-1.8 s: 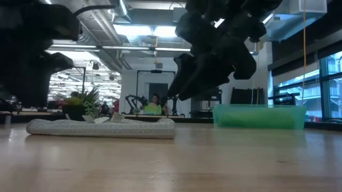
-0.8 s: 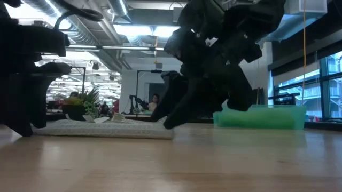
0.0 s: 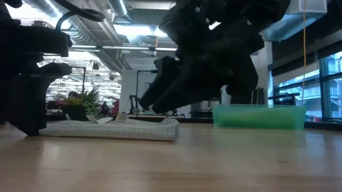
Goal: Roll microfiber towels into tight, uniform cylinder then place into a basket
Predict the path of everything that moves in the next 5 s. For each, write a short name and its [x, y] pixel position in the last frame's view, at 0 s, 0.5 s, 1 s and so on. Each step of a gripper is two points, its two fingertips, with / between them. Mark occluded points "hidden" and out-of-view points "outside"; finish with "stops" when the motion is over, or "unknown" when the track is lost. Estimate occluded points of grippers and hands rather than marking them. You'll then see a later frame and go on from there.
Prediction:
white waffle-weave towel: [104, 129] [104, 129] [103, 129] [105, 127] [117, 125] [133, 121] [143, 116] [147, 117] [151, 119] [157, 120] [162, 121]
robot's left gripper: [40, 138]/[34, 141] [37, 140]/[37, 140] [36, 141]/[36, 141] [35, 124]/[35, 124] [77, 101]/[77, 101] [105, 102]/[105, 102] [105, 104]/[105, 104] [101, 105]/[101, 105] [112, 100]/[112, 100] [135, 99]/[135, 99] [134, 122]/[134, 122]
robot's right gripper: [155, 110]/[142, 105] [170, 137]/[158, 127] [166, 149]/[162, 142] [164, 137]/[163, 136] [160, 133]/[160, 133] [161, 133]/[160, 133] [156, 103]/[156, 103] [160, 110]/[161, 110] [184, 126]/[184, 126] [187, 128]/[187, 128] [186, 123]/[187, 123]

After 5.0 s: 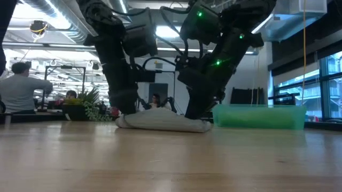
white waffle-weave towel: [162, 121] [166, 121] [167, 122] [167, 123] [165, 123] [159, 124] [153, 125] [147, 126] [144, 126] stops
robot's left gripper: [134, 122]/[134, 122] [132, 126]/[132, 126] [132, 127]/[132, 127] [131, 125]/[132, 128] [123, 129]/[123, 131] [110, 132]/[110, 135] [109, 123]/[109, 125] [110, 113]/[109, 115] [106, 95]/[102, 97] [104, 110]/[99, 113] [104, 111]/[100, 113]
robot's right gripper: [186, 123]/[187, 123] [202, 117]/[202, 117] [202, 119]/[205, 118] [205, 119]/[212, 118] [207, 87]/[213, 89] [197, 105]/[196, 104] [196, 141]/[194, 136] [194, 141]/[192, 136] stops

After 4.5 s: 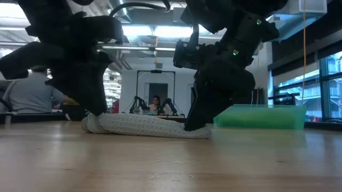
robot's left gripper: [104, 110]/[99, 113] [104, 111]/[100, 113] [101, 112]/[98, 114] [105, 105]/[103, 106] [94, 123]/[88, 127] [89, 136]/[87, 138] [98, 114]/[98, 114] [95, 99]/[94, 99] [116, 103]/[115, 103] [139, 102]/[139, 102] [102, 101]/[102, 101]
robot's right gripper: [193, 141]/[192, 136] [193, 141]/[191, 136] [190, 139]/[188, 135] [189, 139]/[187, 135] [189, 139]/[187, 135] [189, 139]/[187, 135] [187, 138]/[186, 135] [187, 138]/[186, 135] [186, 138]/[185, 135] [185, 137]/[184, 134] [190, 140]/[187, 137]

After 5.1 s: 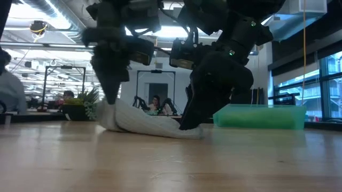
white waffle-weave towel: [146, 122] [161, 121] [163, 122] [150, 125] [148, 125] [158, 124] [159, 125] [155, 126] [151, 126] stops
robot's left gripper: [111, 103]/[111, 103] [138, 102]/[138, 102] [145, 105]/[145, 105] [97, 111]/[97, 111] [111, 110]/[111, 110] [122, 111]/[122, 111] [127, 111]/[127, 110] [106, 110]/[106, 110] [96, 131]/[96, 131] stops
robot's right gripper: [190, 140]/[187, 137] [190, 140]/[187, 136] [190, 140]/[187, 136] [197, 143]/[190, 139] [201, 144]/[189, 139] [201, 144]/[189, 139] [201, 144]/[189, 139] [201, 144]/[190, 139] [210, 107]/[196, 104] [213, 143]/[199, 130] [207, 143]/[204, 138]

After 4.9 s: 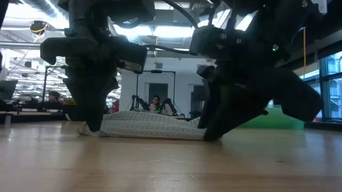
white waffle-weave towel: [150, 126] [157, 126] [158, 123] [151, 120] [149, 120] [145, 122] [144, 122] [142, 119] [141, 116] [144, 117] [149, 118]
robot's left gripper: [96, 131]/[96, 131] [99, 132]/[99, 132] [98, 132]/[98, 132] [97, 132]/[97, 132] [101, 132]/[101, 132] [105, 131]/[105, 131] [107, 124]/[107, 124] [111, 102]/[111, 102] [119, 100]/[119, 100] [116, 105]/[116, 105] [124, 113]/[124, 113]
robot's right gripper: [209, 146]/[203, 137] [217, 136]/[215, 136] [205, 113]/[205, 114] [185, 104]/[185, 105] [179, 105]/[180, 106] [173, 119]/[174, 119] [174, 124]/[174, 124] [176, 127]/[176, 128] [177, 129]/[177, 129] [178, 130]/[178, 130] [179, 131]/[179, 131]

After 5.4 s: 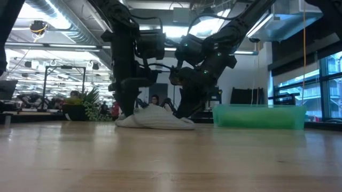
white waffle-weave towel: [154, 118] [158, 119] [161, 121] [160, 120] [160, 119] [160, 119] [161, 120] [162, 121] [163, 121] stops
robot's left gripper: [127, 121]/[128, 121] [125, 125]/[125, 125] [124, 126]/[125, 126] [126, 126]/[126, 126] [126, 119]/[128, 120] [133, 90]/[134, 91] [138, 117]/[139, 119] [135, 127]/[135, 129] stops
robot's right gripper: [181, 131]/[181, 131] [191, 130]/[191, 130] [194, 131]/[195, 131] [194, 131]/[195, 131] [194, 131]/[195, 131] [194, 131]/[195, 131] [194, 131]/[195, 131] [192, 131]/[194, 132] [193, 120]/[198, 124] [219, 100]/[224, 101] [219, 89]/[221, 89]

